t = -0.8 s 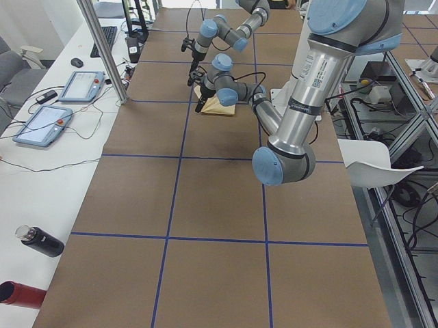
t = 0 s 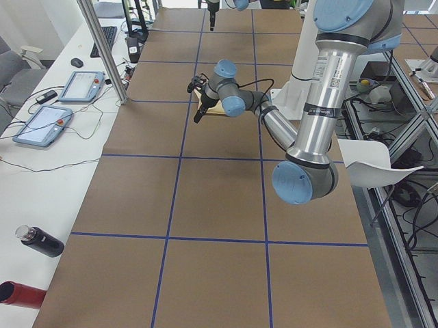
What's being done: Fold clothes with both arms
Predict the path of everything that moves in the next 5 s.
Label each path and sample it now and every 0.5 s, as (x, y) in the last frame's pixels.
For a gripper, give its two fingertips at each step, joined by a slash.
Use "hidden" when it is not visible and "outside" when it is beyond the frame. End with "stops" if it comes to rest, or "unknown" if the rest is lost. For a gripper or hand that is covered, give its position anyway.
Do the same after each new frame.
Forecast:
robot's left gripper: (196, 122)/(204, 110) (188, 145)/(199, 131) (179, 196)/(188, 176) (202, 235)/(209, 211) (208, 235)/(214, 211) (205, 233)/(213, 209) (205, 233)/(213, 209) (206, 233)/(213, 209) (206, 233)/(213, 210) (207, 235)/(214, 211) (208, 237)/(214, 213)
robot's right gripper: (212, 31)/(211, 23) (222, 14)/(222, 8) (222, 7)/(221, 0) stops

